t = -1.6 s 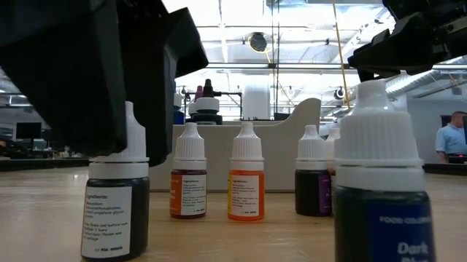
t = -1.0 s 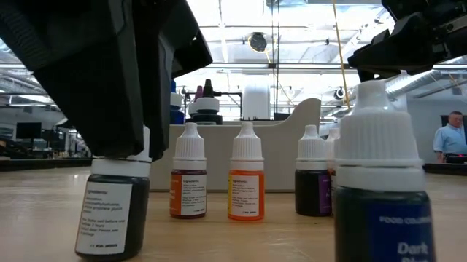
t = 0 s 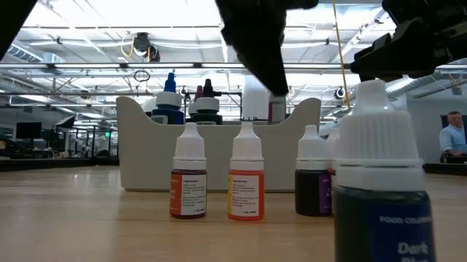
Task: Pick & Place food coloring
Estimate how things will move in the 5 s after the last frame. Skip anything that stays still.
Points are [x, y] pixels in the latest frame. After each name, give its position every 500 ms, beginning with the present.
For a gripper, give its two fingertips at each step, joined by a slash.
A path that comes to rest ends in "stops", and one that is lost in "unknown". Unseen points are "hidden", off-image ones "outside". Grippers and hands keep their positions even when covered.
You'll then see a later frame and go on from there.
robot's left gripper: [287, 98]/[287, 97] [277, 151]/[277, 151] [279, 159]/[279, 159] [282, 127]/[284, 125] outside [124, 43]/[124, 43] [127, 65]/[126, 63] [125, 64]/[124, 62] [123, 69]/[121, 66] stops
robot's right gripper: [353, 75]/[353, 75] [352, 73]/[352, 73] [352, 73]/[352, 73] [352, 73]/[352, 73] [353, 75]/[353, 75] [357, 73]/[357, 73] [354, 43]/[354, 43] [395, 76]/[367, 81] [405, 122]/[365, 128] [429, 170]/[383, 170] [400, 184]/[370, 182]

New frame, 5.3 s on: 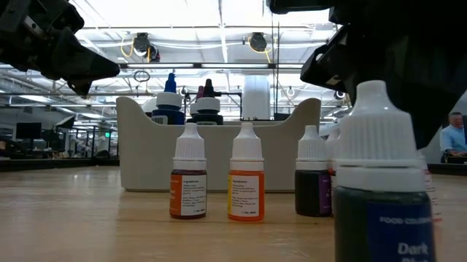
yellow food coloring bottle: [412, 182] [367, 62] [272, 69] hidden hidden hidden hidden hidden hidden hidden hidden
robot's left gripper: [122, 70]/[120, 67] [122, 70]/[120, 67] [122, 70]/[120, 67] [121, 72]/[120, 70] [121, 72]/[120, 69] [122, 72]/[120, 69] [121, 72]/[120, 69] [116, 70]/[113, 67] [118, 54]/[115, 50] outside [216, 61]/[190, 39]
robot's right gripper: [407, 184]/[387, 184] [378, 98]/[371, 103] [250, 59]/[250, 61] [237, 127]/[236, 127] [236, 151]/[236, 150] [240, 161]/[239, 159] [262, 33]/[253, 41] [334, 58]/[333, 58] [361, 83]/[361, 83] [363, 87]/[363, 87] [362, 81]/[362, 81]

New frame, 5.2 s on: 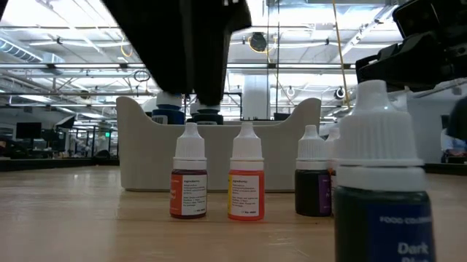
dark red bottle with orange label: [189, 172] [189, 172] [189, 172] [189, 143] [227, 86] hidden hidden hidden hidden hidden hidden
robot's left gripper: [211, 108]/[175, 99] [207, 156]/[173, 160] [201, 163]/[179, 166] [189, 157]/[179, 158] [266, 42]/[264, 38] [265, 109]/[264, 109] [270, 139]/[269, 140] [272, 139]/[269, 140] outside outside [139, 47]/[139, 47]

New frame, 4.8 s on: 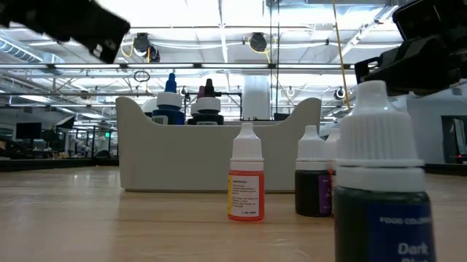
red-orange food coloring bottle: [336, 172] [336, 172] [336, 172] [336, 172] [337, 172] [336, 160] [314, 98] [291, 36] [283, 75] [274, 114] [290, 138]
white plastic caddy: [218, 148] [218, 148] [218, 148] [218, 148] [218, 148] [218, 148] [218, 148] [218, 148] [218, 148] [218, 148] [233, 148]
robot's left gripper: [131, 22]/[131, 22] [142, 57]/[141, 55] [136, 54]/[135, 52] [133, 56]/[132, 55] stops
robot's right gripper: [368, 88]/[368, 88] [381, 84]/[381, 84] [398, 95]/[370, 96] [350, 125]/[310, 114] [363, 164]/[318, 151] [373, 213]/[328, 198] [371, 205]/[351, 199] [300, 67]/[289, 67] [276, 116]/[269, 115] [275, 132]/[268, 132] [298, 159]/[289, 158]

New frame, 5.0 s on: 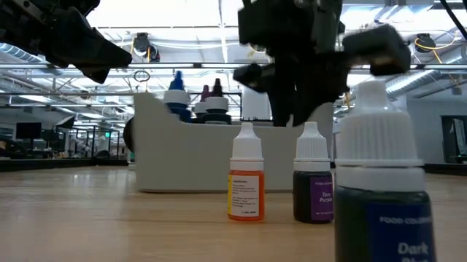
red-orange food coloring bottle: [290, 138] [284, 146] hidden hidden hidden hidden hidden hidden hidden hidden hidden
robot's left gripper: [134, 58]/[132, 56] [134, 58]/[132, 56] [134, 57]/[132, 56] [125, 63]/[123, 61] [154, 42]/[153, 40] outside [258, 126]/[247, 114] [249, 153]/[234, 148] [256, 172]/[247, 174] [257, 173]/[252, 175] [254, 173]/[252, 174]
robot's right gripper: [298, 159]/[289, 158] [292, 160]/[276, 157] [295, 64]/[278, 68] [364, 20]/[362, 20] [369, 60]/[369, 60] [392, 47]/[392, 47] [397, 42]/[397, 42] [397, 42]/[397, 42] [396, 44]/[396, 44] [398, 53]/[398, 53] [398, 54]/[398, 54]

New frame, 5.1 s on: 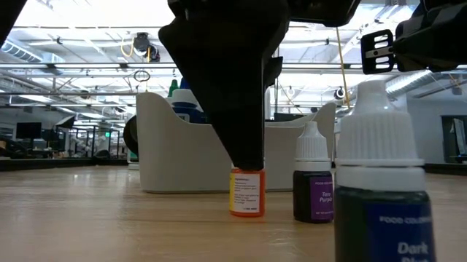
orange bottle with yellow label: [247, 170] [251, 134] [246, 122] [243, 123] [243, 123] [244, 123] [246, 124] [256, 105] [264, 50] [252, 36] [238, 75]
robot's left gripper: [251, 172]/[249, 173] [263, 127]/[261, 124] [258, 127]/[255, 123] [247, 129]/[243, 126] [249, 129]/[246, 125] [250, 129]/[246, 126] [249, 129]/[245, 126] [253, 129]/[250, 127] [259, 27]/[258, 19] [261, 54]/[263, 52] [266, 87]/[266, 86]
robot's right gripper: [398, 54]/[398, 54] [399, 54]/[399, 54] [401, 63]/[401, 63] [401, 63]/[401, 63] [400, 62]/[400, 62] [385, 61]/[385, 61] [378, 58]/[378, 58] [378, 58]/[378, 58] [378, 58]/[378, 58] [379, 64]/[379, 64] [381, 69]/[381, 69]

